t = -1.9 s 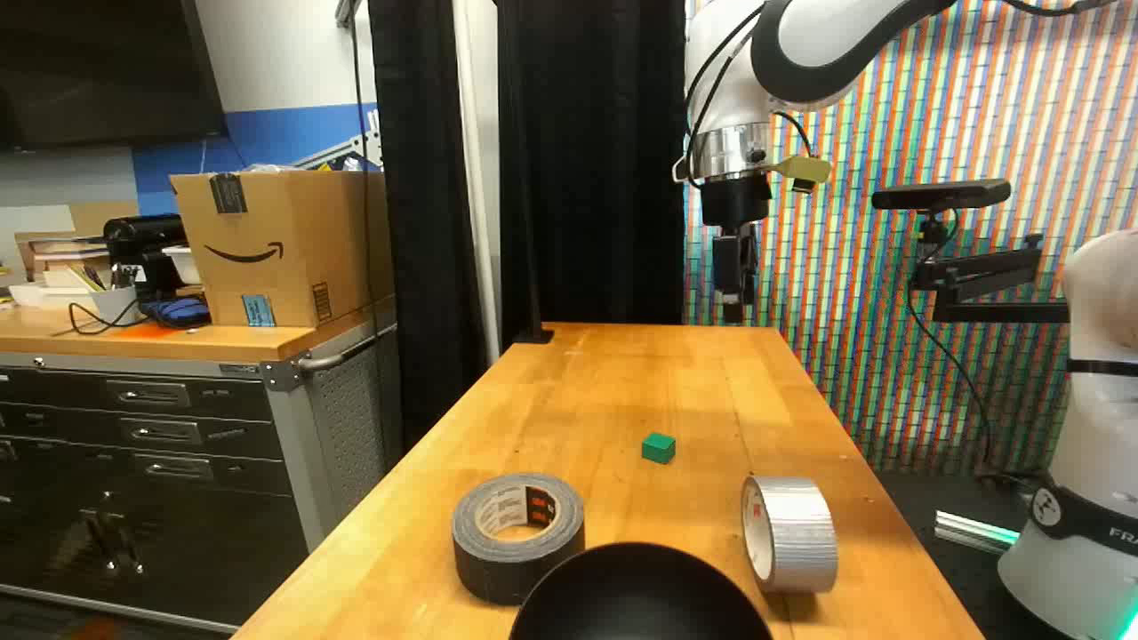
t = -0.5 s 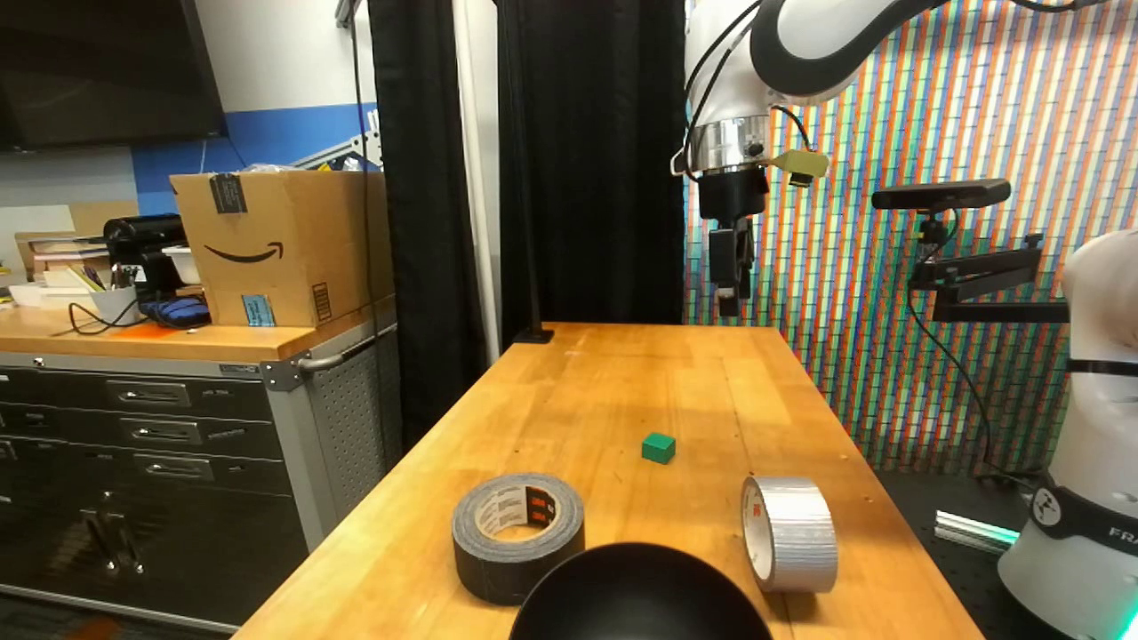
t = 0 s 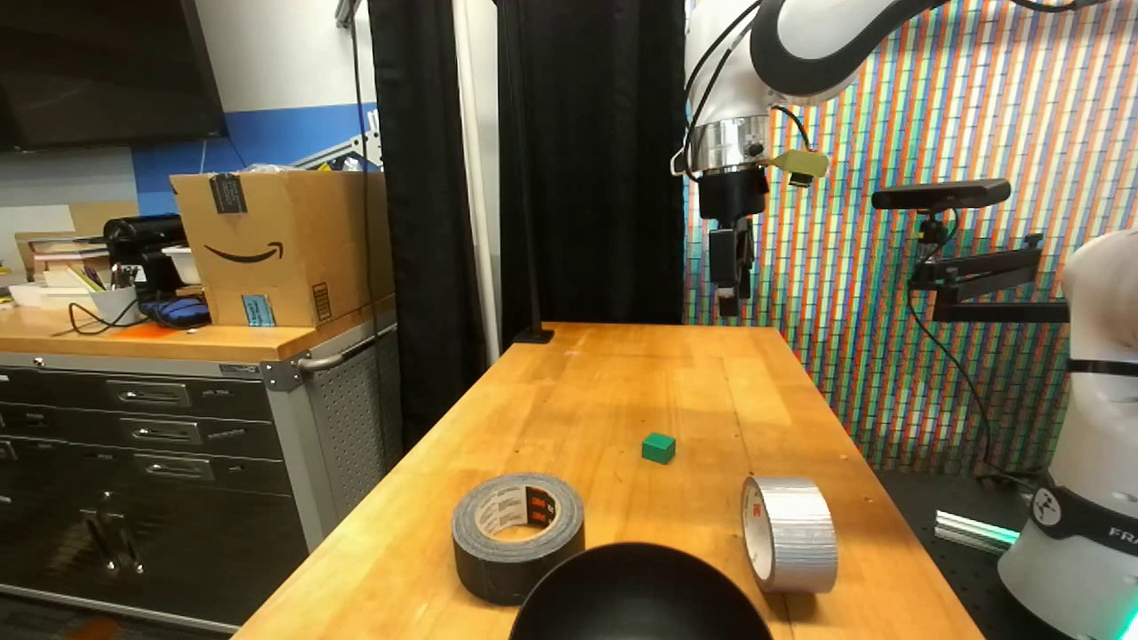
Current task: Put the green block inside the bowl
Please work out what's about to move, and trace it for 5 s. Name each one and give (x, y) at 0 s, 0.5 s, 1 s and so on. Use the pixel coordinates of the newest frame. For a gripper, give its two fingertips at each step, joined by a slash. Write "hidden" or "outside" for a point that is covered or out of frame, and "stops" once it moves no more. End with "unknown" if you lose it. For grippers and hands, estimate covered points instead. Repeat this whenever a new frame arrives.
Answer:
gripper: (741, 298)/(730, 315) (741, 298)/(730, 316) (739, 309)/(731, 330) (713, 319)/(712, 345) (675, 322)/(675, 348) (663, 330)/(660, 361) (668, 345)/(666, 379) (669, 361)/(668, 395) (663, 382)/(665, 422) (668, 385)/(669, 424) (671, 390)/(672, 429)

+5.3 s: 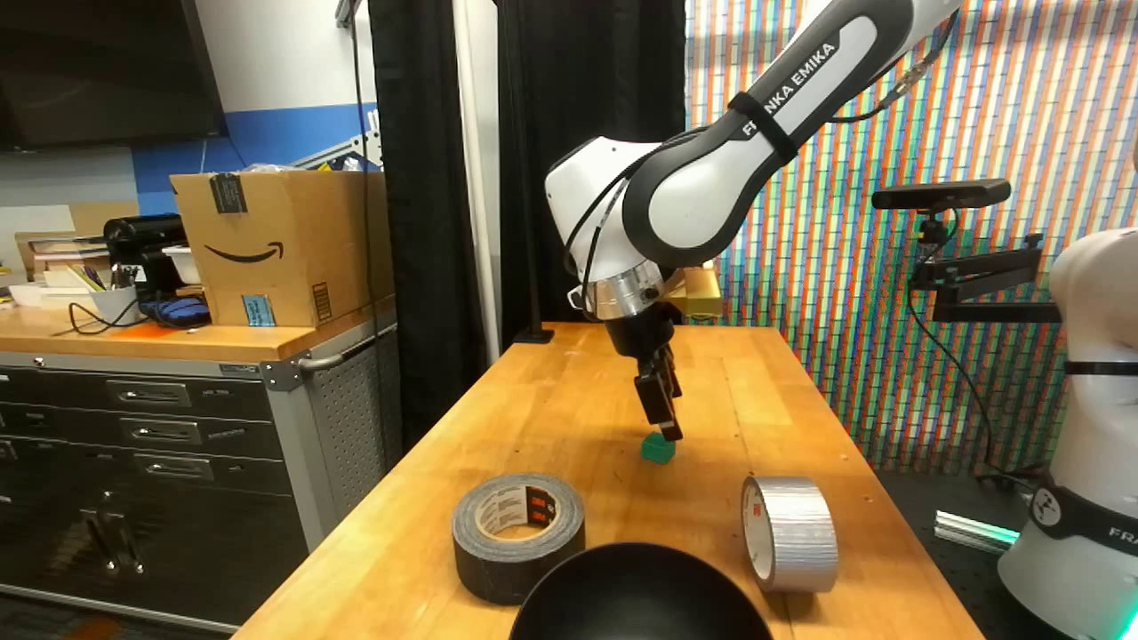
green block: (658, 448) (658, 448) (658, 448) (658, 448) (658, 448) (659, 447) (658, 445) (654, 440) (648, 426) (647, 418) (639, 412)
gripper: (674, 397)/(675, 436) (677, 409)/(679, 450) (667, 407)/(669, 448) (652, 408)/(653, 449) (651, 414)/(652, 454) (655, 426)/(655, 452) (653, 430)/(653, 446) (650, 425)/(649, 442) (640, 409)/(640, 425) (636, 402)/(641, 422) (627, 391)/(636, 415)

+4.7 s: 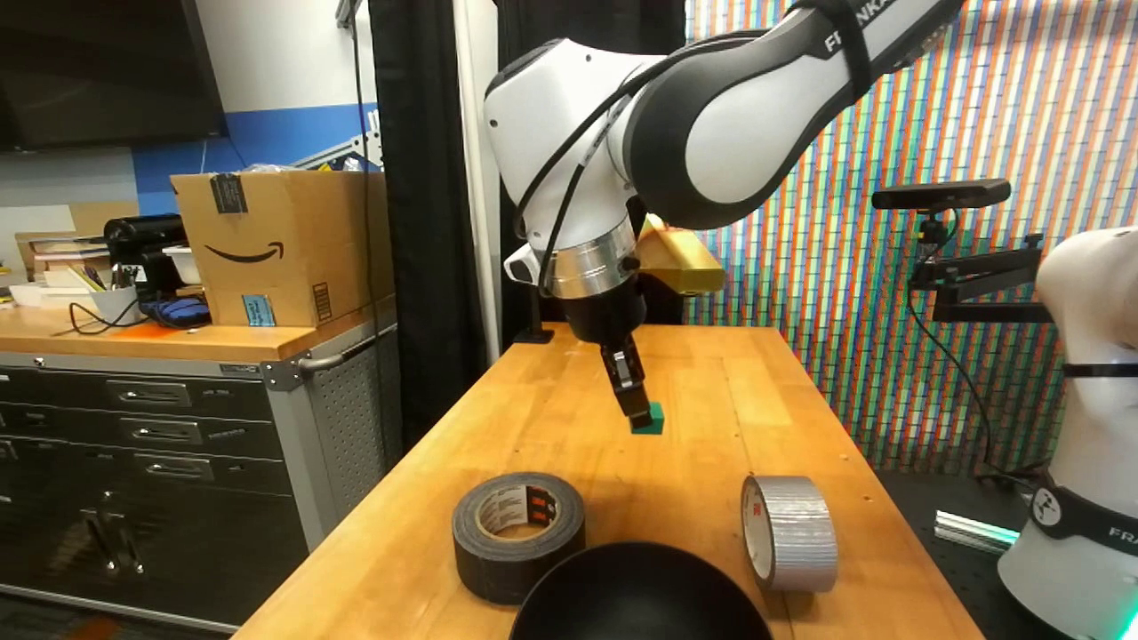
green block: (647, 418) (635, 409) (636, 410) (668, 412) (696, 417) (721, 423) (736, 446) (746, 485) (745, 519) (660, 596) hidden
gripper: (635, 400)/(641, 421) (621, 386)/(631, 411) (619, 386)/(632, 413) (645, 387)/(661, 414) (691, 385)/(716, 410) (700, 392)/(734, 416) (702, 416)/(743, 438) (709, 460)/(762, 484) (705, 491)/(762, 517) (672, 470)/(752, 506) (671, 470)/(751, 506)

